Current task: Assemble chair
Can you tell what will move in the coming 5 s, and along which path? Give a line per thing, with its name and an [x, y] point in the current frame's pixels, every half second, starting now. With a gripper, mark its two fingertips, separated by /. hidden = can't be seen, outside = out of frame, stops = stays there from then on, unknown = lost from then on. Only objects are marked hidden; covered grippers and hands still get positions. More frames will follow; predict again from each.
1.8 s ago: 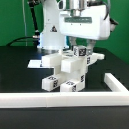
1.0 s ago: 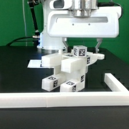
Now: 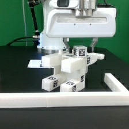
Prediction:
gripper: [71, 53]/[89, 52] [75, 53]/[85, 53] [75, 53]/[84, 53] [76, 53]/[83, 54] [79, 53]/[83, 54] [76, 52]/[87, 55] [72, 53]/[92, 54] [71, 53]/[93, 54] [68, 54]/[89, 53] [74, 54]/[83, 54] [74, 54]/[83, 54]

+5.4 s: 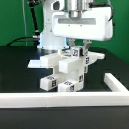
white chair assembly: [69, 69] [70, 69] [71, 70] [71, 70] [71, 70] [71, 70] [71, 70] [71, 70] [71, 70] [72, 69] [74, 69]
gripper: [75, 53]/[83, 54] [77, 53]/[82, 55] [79, 53]/[82, 55] [77, 53]/[86, 56] [73, 53]/[91, 55] [70, 54]/[91, 54] [69, 54]/[91, 53] [73, 54]/[86, 54] [75, 54]/[84, 54] [75, 54]/[83, 54] [76, 54]/[81, 55]

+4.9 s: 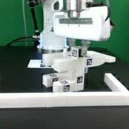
gripper: [75, 54]/[82, 55] [76, 54]/[81, 55] [77, 47]/[91, 49] [78, 47]/[92, 49] [77, 47]/[92, 49] [81, 46]/[97, 47] [83, 46]/[99, 47] [82, 46]/[100, 47] [81, 46]/[100, 45] [81, 48]/[98, 48] [80, 52]/[97, 53]

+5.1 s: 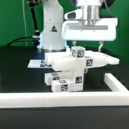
white cube nut with markers: [83, 69] [83, 69] [83, 69] [83, 69] [83, 69] [83, 69] [83, 69] [82, 69] [82, 66] [82, 54] [78, 52]
gripper: [80, 52]/[97, 52] [77, 54]/[94, 55] [76, 56]/[93, 57] [75, 59]/[92, 60] [75, 62]/[91, 64] [74, 63]/[90, 65] [74, 66]/[90, 68] [79, 66]/[86, 67] [79, 66]/[86, 67] [80, 49]/[87, 49] [74, 52]/[82, 53]

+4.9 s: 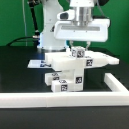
white cube nut with markers: [79, 53] [74, 50] [69, 46] [67, 42] [68, 38] [68, 38] [69, 40] [70, 42] [69, 44] [69, 44] [68, 44]
gripper: [76, 52]/[84, 52] [68, 47]/[76, 47] [67, 47]/[75, 47] [63, 40]/[72, 40] [62, 36]/[71, 36] [62, 37]/[70, 37] [63, 38]/[71, 38] [63, 42]/[72, 42] [63, 43]/[71, 43] stops

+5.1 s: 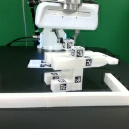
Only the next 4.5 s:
white chair assembly: [75, 68] [74, 68] [73, 68] [73, 68] [73, 68] [72, 68] [72, 69] stops
white cube nut with markers: [78, 52] [76, 52] [75, 52] [73, 52] [73, 52] [73, 53] stops
white cube nut with markers: [68, 44] [68, 45] [68, 46] [67, 46] [67, 46] [66, 46] stops
gripper: [62, 43]/[70, 43] [63, 45]/[71, 45] [61, 45]/[69, 45] [61, 45]/[69, 45] [61, 45]/[70, 45] [62, 45]/[70, 46] [63, 45]/[70, 46] [65, 46]/[70, 46] [60, 45]/[76, 46] [55, 46]/[75, 46]

